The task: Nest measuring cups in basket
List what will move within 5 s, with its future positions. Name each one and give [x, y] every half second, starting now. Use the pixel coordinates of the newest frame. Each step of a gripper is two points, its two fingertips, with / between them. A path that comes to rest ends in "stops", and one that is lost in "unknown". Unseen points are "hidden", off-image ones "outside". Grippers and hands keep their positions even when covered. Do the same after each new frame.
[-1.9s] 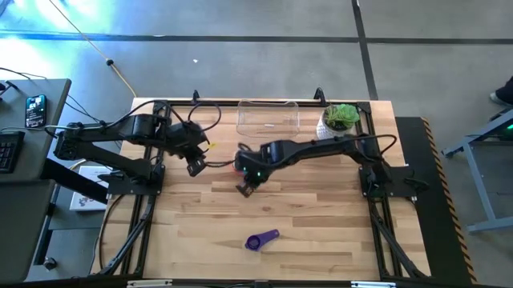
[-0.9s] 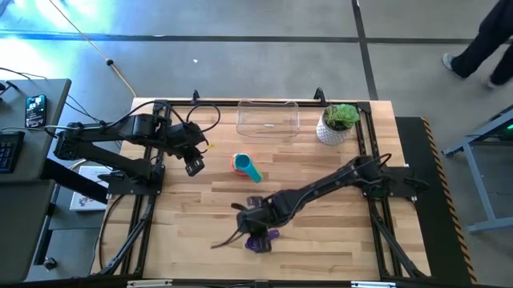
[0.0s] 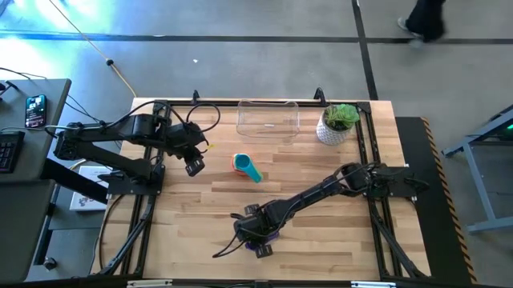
purple measuring cup: [261, 240] [261, 238] [255, 233] [253, 214] [251, 195] [249, 176] [249, 169] stops
robot's left gripper: [200, 153]/[202, 157] [200, 153]/[202, 157] [200, 153]/[202, 157] [200, 153]/[202, 157] [193, 145]/[195, 148] [186, 140]/[188, 143] [186, 139]/[188, 143] [186, 140]/[188, 143] [186, 140]/[188, 143] [186, 140]/[188, 143] [182, 139]/[184, 142]
robot's right gripper: [252, 240]/[251, 234] [253, 235]/[253, 234] [248, 228]/[248, 227] [247, 206]/[247, 206] [240, 178]/[240, 178] [246, 160]/[246, 160] [247, 157]/[247, 157] [247, 157]/[247, 157] [247, 157]/[247, 156] [245, 158]/[248, 156] [243, 160]/[247, 157]

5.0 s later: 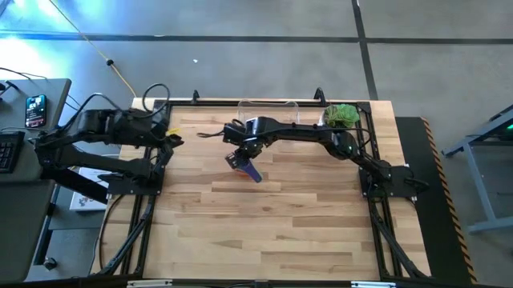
robot's left gripper: [182, 139]/[184, 142] [172, 131]/[173, 134] [185, 156]/[183, 159] [196, 164]/[194, 167] [203, 167]/[202, 171] stops
robot's right gripper: [243, 160]/[247, 157] [237, 151]/[241, 148] [237, 148]/[241, 146] [239, 148]/[243, 145] [242, 152]/[246, 149] [251, 153]/[255, 149] [257, 162]/[261, 159] [257, 167]/[261, 163] [249, 171]/[259, 160] [248, 177]/[257, 165] [249, 175]/[255, 168]

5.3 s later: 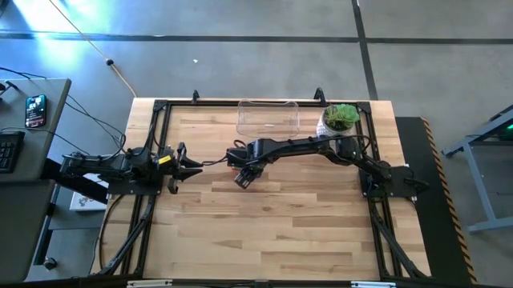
purple measuring cup: [248, 166] [248, 166] [248, 165] [248, 164] [248, 156] [250, 135] [251, 114] [255, 118] [261, 120] [267, 120] [272, 122]
teal measuring cup: [246, 165] [246, 165] [246, 164] [246, 164] [247, 155] [248, 135] [249, 114] [253, 118] [259, 120] [266, 120] [270, 122]
red-orange measuring cup: [244, 166] [244, 166] [244, 165] [244, 164] [245, 156] [246, 136] [248, 115] [252, 119] [258, 121] [264, 122] [269, 124]
robot's right gripper: [250, 174]/[254, 170] [250, 174]/[255, 169] [251, 174]/[255, 169] [250, 174]/[254, 169] [250, 171]/[254, 166] [248, 159]/[253, 154] [258, 127]/[262, 122] [263, 121]/[267, 116] [268, 128]/[271, 123] [274, 129]/[277, 125] [276, 131]/[281, 124]

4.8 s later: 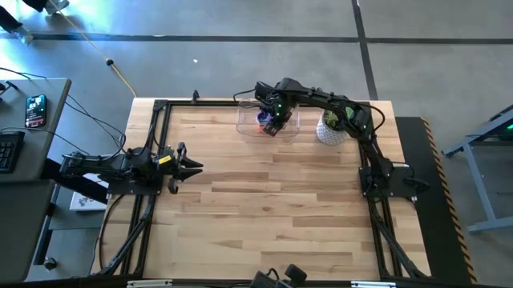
robot's right gripper: [277, 129]/[280, 125] [275, 132]/[281, 124] [275, 127]/[282, 120] [258, 134]/[263, 123] [278, 157]/[281, 146] [305, 161]/[306, 151] [315, 170]/[313, 161] [320, 164]/[319, 154] [320, 157]/[321, 147] stops

